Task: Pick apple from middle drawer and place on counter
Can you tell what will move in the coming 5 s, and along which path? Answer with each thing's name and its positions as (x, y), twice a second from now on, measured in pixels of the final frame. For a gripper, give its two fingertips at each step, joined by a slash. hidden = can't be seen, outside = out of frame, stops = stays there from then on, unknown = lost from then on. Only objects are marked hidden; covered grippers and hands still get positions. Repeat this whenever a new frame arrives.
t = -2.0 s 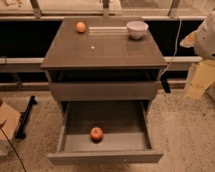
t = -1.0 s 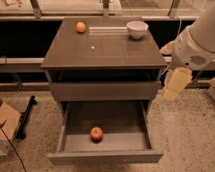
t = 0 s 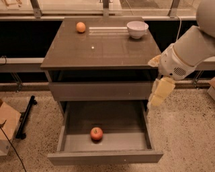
robot gripper: (150, 107)/(148, 63) (139, 111)/(141, 70) (129, 115)/(133, 77) (127, 118)/(131, 80) (120, 126)/(124, 89) (113, 130)/(118, 97) (111, 132)/(117, 100) (107, 134)/(114, 103) (102, 136)/(112, 106) (98, 139)/(109, 109) (95, 141)/(106, 112)

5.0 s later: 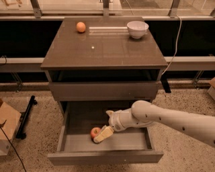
red apple: (96, 134) (96, 134) (96, 134) (96, 134) (96, 134) (96, 134) (96, 134) (98, 128) (100, 122) (103, 114) (107, 102)
robot gripper: (95, 141)/(106, 112) (93, 141)/(104, 115) (91, 142)/(101, 118) (89, 144)/(100, 121) (88, 145)/(100, 125) (89, 143)/(100, 126) (91, 139)/(98, 128) (92, 134)/(98, 122) (94, 128)/(99, 115) (97, 121)/(101, 107) (102, 110)/(105, 94)

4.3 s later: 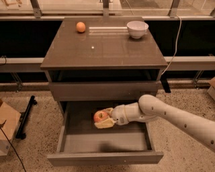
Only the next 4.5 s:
red apple: (101, 118) (106, 106) (110, 94) (113, 82) (111, 72) (108, 58) (106, 46) (106, 44) stops
robot gripper: (95, 125)/(99, 111) (100, 114)/(104, 98) (105, 102)/(108, 86) (108, 92)/(110, 74) (105, 83)/(108, 64) (102, 68)/(106, 49) (99, 54)/(104, 38) (99, 50)/(104, 37) (99, 49)/(104, 38) (99, 49)/(105, 39)

